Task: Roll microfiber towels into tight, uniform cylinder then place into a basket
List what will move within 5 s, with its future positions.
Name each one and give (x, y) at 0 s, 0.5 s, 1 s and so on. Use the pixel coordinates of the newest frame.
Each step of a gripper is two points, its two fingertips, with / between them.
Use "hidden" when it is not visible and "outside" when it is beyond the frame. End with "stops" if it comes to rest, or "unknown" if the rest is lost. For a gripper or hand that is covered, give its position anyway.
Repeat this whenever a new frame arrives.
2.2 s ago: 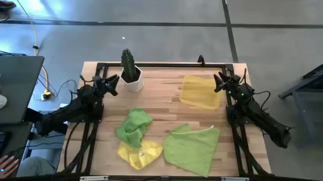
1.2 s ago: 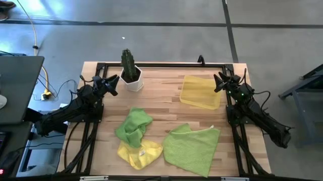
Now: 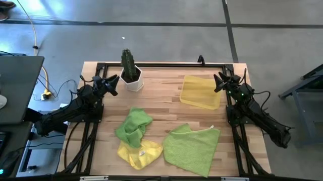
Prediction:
robot's left gripper: (118, 75)/(120, 77) (118, 75)/(120, 77) (118, 75)/(120, 77) (118, 75)/(120, 77) (118, 76)/(120, 77) (117, 74)/(118, 75) (119, 76)/(120, 77) (110, 74)/(110, 77) (102, 77)/(102, 82) (124, 83)/(123, 88) (150, 107)/(148, 112)

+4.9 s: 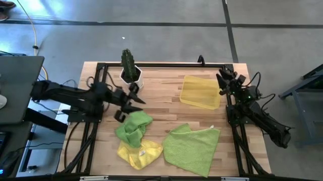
light green microfiber towel: (191, 149) (191, 149) (191, 149) (191, 149) (191, 149) (191, 149) (191, 149) (199, 144) (203, 139) stops
darker green crumpled towel: (134, 127) (134, 127) (134, 127) (134, 127) (134, 127) (134, 127) (134, 127) (132, 126) (124, 119) (119, 114) (118, 112)
robot's left gripper: (146, 104)/(144, 110) (162, 118)/(162, 123) (153, 133)/(154, 137) (152, 138)/(152, 142) (155, 131)/(155, 135) (156, 128)/(156, 132) (155, 132)/(155, 137) (145, 129)/(146, 133) (131, 119)/(133, 122) (123, 106)/(126, 108) (142, 109)/(145, 112)
robot's right gripper: (216, 74)/(219, 70) (217, 75)/(219, 70) (198, 87)/(198, 81) (191, 122)/(188, 115) (191, 136)/(187, 129) (187, 137)/(183, 131) (185, 136)/(182, 130) (198, 130)/(196, 124) (204, 123)/(203, 116) (195, 124)/(194, 117) (192, 126)/(191, 119)

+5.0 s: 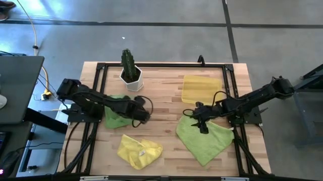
light green microfiber towel: (203, 137) (203, 137) (203, 137) (203, 137) (197, 136) (191, 134) (188, 134) (183, 134) (180, 134) (176, 134) (172, 134)
yellow crumpled towel: (139, 152) (139, 152) (126, 148) (115, 141) (113, 139) stops
robot's left gripper: (140, 107)/(143, 110) (151, 147)/(151, 152) (124, 147)/(124, 151) (112, 139)/(113, 143) (140, 139)/(141, 144) (164, 137)/(164, 142) (170, 130)/(171, 135) (166, 128)/(167, 132) (162, 127)/(163, 131) (162, 132)/(163, 136) (153, 131)/(153, 135)
robot's right gripper: (191, 126)/(190, 119) (198, 130)/(196, 124) (199, 132)/(197, 125) (198, 133)/(196, 126) (184, 132)/(183, 125) (185, 130)/(183, 123) (205, 135)/(203, 128) (184, 135)/(182, 128) (184, 121)/(183, 114) (184, 120)/(183, 113) (179, 117)/(179, 110)

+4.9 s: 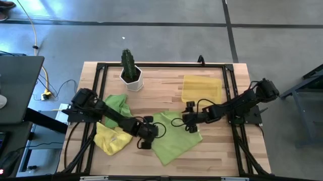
light green microfiber towel: (173, 135) (172, 131) (170, 129) (168, 129) (167, 129) (167, 129) (167, 129) (165, 129) (163, 130) stops
robot's left gripper: (153, 132)/(153, 136) (155, 121)/(154, 125) (162, 133)/(160, 137) (155, 142)/(154, 146) (149, 141)/(148, 145) (154, 143)/(153, 147) (150, 145)/(149, 149) (146, 146)/(145, 150) (142, 144)/(141, 149) stops
robot's right gripper: (182, 119)/(181, 112) (176, 116)/(176, 109) (180, 116)/(179, 109) (182, 115)/(180, 109) (183, 107)/(181, 102) (180, 123)/(178, 116) (181, 124)/(180, 117) (180, 118)/(180, 111) (180, 115)/(179, 109) (181, 112)/(180, 105) (182, 115)/(182, 108)

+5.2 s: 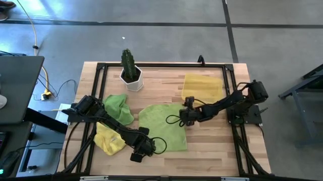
robot's left gripper: (142, 145)/(141, 149) (147, 144)/(145, 148) (142, 150)/(140, 155) (143, 148)/(141, 153) (143, 148)/(141, 152) (143, 148)/(142, 152) (144, 148)/(142, 152) (143, 152)/(143, 152) (148, 154)/(148, 155) (146, 138)/(146, 138) (147, 125)/(147, 125)
robot's right gripper: (183, 111)/(183, 105) (182, 121)/(182, 114) (185, 142)/(183, 134) (184, 147)/(183, 140) (186, 151)/(184, 143) (187, 154)/(184, 147) (186, 150)/(185, 147) (186, 149)/(186, 148) (185, 148)/(185, 148) (180, 126)/(180, 126) (180, 114)/(180, 114)

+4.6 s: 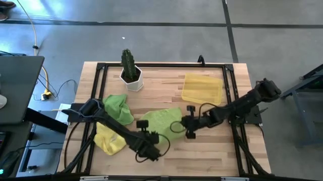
light green microfiber towel: (161, 126) (161, 122) (162, 119) (162, 118) (162, 118) (161, 118) (161, 118) (162, 119) (163, 120) (165, 124) (168, 127)
robot's left gripper: (147, 134)/(147, 135) (147, 124)/(147, 124) (143, 118)/(143, 118) (144, 117)/(144, 117) (145, 116)/(145, 116) (142, 116)/(142, 116) (139, 114)/(141, 117) (143, 118)/(144, 122) (149, 128)/(150, 131) (163, 140)/(164, 143) (157, 131)/(157, 134)
robot's right gripper: (180, 122)/(180, 122) (180, 113)/(180, 113) (179, 104)/(179, 104) (177, 104)/(177, 104) (176, 106)/(177, 102) (177, 109)/(177, 105) (177, 109)/(177, 105) (178, 120)/(179, 115) (181, 118)/(181, 113) (179, 108)/(180, 103) (181, 121)/(182, 116)

